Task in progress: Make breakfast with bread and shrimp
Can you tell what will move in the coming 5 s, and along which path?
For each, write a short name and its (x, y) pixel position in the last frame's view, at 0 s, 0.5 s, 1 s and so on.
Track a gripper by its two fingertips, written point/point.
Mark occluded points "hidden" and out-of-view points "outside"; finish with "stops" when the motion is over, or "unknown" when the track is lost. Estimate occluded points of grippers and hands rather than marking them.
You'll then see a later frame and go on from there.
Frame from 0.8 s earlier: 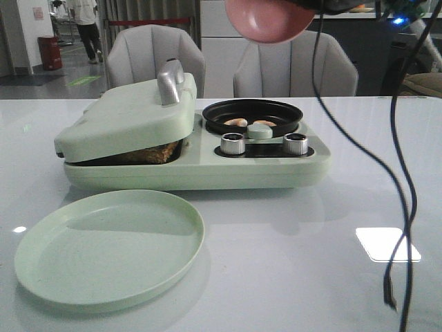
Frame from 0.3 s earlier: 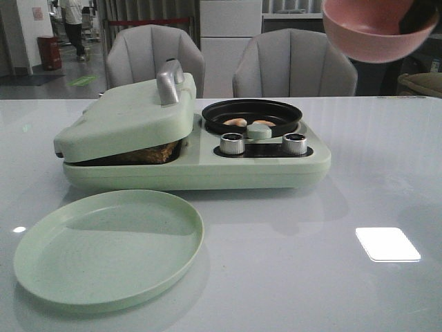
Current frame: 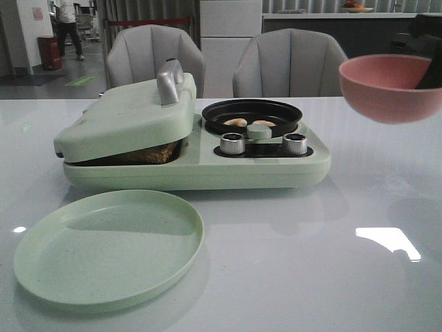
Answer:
pink bowl: (396, 88) (388, 162) (392, 169) stops
robot's right gripper: (427, 90)/(440, 94) (418, 167)/(430, 171) (419, 140)/outside outside outside outside outside outside stops

